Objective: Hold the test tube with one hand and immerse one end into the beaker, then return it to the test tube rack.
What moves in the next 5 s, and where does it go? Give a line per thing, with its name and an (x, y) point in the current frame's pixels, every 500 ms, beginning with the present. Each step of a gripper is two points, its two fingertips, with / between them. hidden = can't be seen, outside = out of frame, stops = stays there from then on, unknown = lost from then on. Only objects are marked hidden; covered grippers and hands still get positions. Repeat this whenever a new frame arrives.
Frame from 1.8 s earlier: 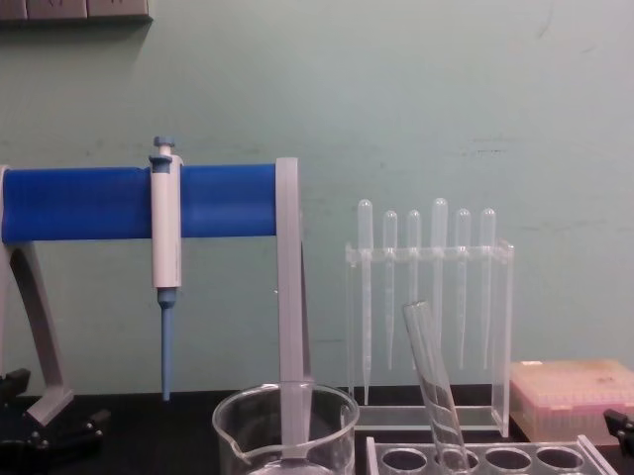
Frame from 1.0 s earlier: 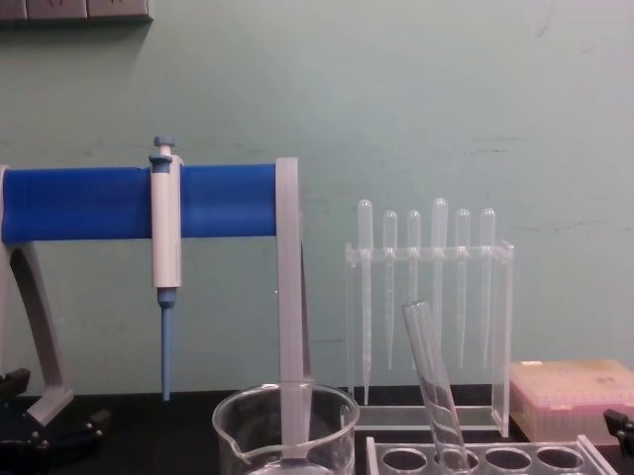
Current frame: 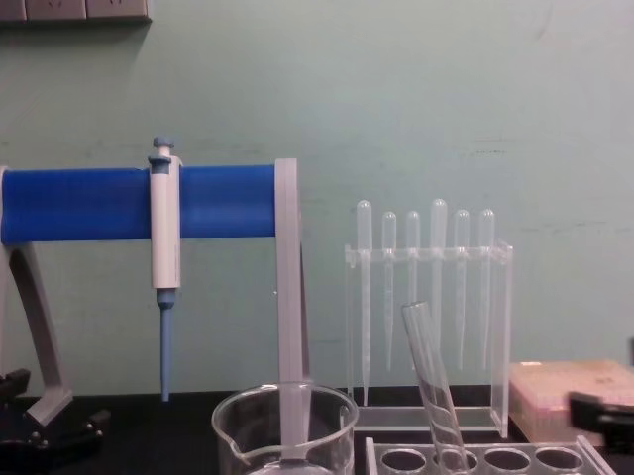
glass test tube: (444, 420) (444, 420) (446, 414) (449, 409) (452, 404) (467, 326) (470, 305) stops
robot's right gripper: (577, 413)/outside (439, 399)/(494, 348) (393, 397)/(446, 355) (392, 383)/(423, 361) (404, 343)/(417, 335) (428, 228)/(443, 223) stops

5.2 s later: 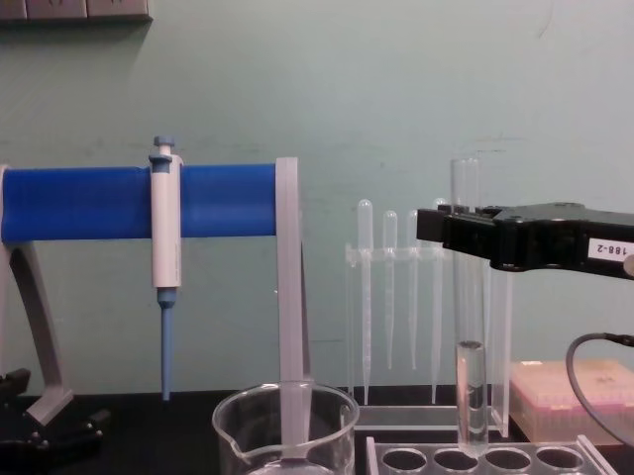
glass test tube: (470, 308) (470, 308) (470, 308) (470, 308) (470, 308) (470, 308) (470, 308) (457, 301) (397, 268) (336, 234) (312, 275)
robot's right gripper: (428, 227)/(443, 222) (428, 227)/(443, 222) (428, 227)/(443, 222) (428, 227)/(443, 222) (428, 227)/(443, 222) (428, 227)/(443, 222) (428, 227)/(443, 222) (428, 227)/(443, 222) (424, 220)/(439, 215) (305, 149)/(322, 146) (249, 206)/(266, 201)

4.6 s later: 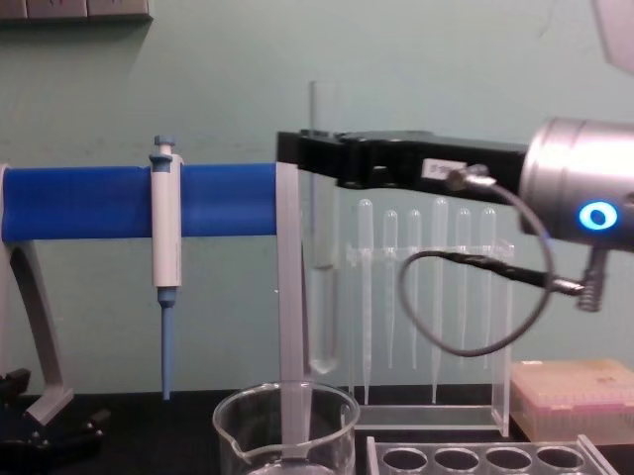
glass test tube: (324, 228) (309, 286) (295, 345) (284, 393) stops
robot's right gripper: (286, 150)/(303, 147) (245, 230)/(261, 225) (236, 301)/(253, 293) (245, 326)/(263, 318) (248, 332)/(266, 323) stops

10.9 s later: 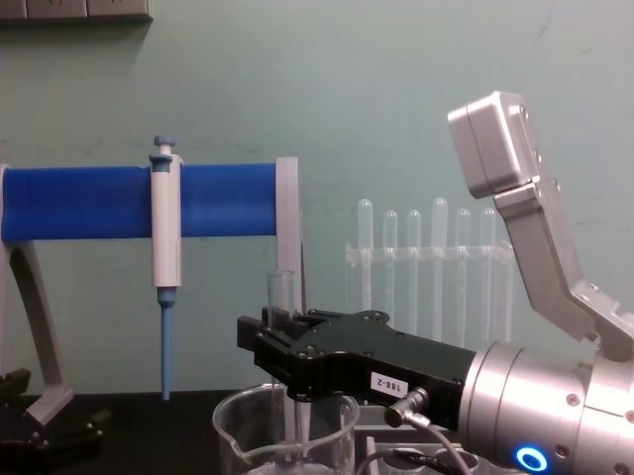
glass test tube: (286, 397) (286, 397) (286, 397) (286, 397) (286, 397) (286, 397) (280, 337) (331, 156) (469, 275) (459, 321) (449, 367)
robot's right gripper: (247, 332)/(265, 323) (247, 332)/(265, 323) (247, 332)/(265, 323) (247, 332)/(265, 323) (247, 332)/(265, 323) (247, 332)/(265, 323) (240, 248)/(259, 241) (306, 72)/(325, 70) (425, 201)/(443, 194) (420, 262)/(437, 254) (401, 296)/(417, 288)

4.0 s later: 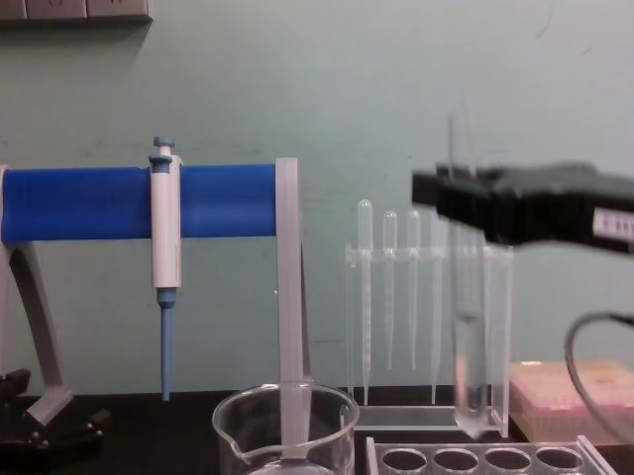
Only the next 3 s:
glass test tube: (469, 275) (459, 321) (449, 367) (446, 389) (444, 412) (443, 421) (443, 421)
robot's right gripper: (425, 201)/(443, 194) (420, 262)/(437, 254) (401, 296)/(417, 288) (394, 347)/(410, 338) (395, 361)/(436, 336) (563, 412)/outside outside

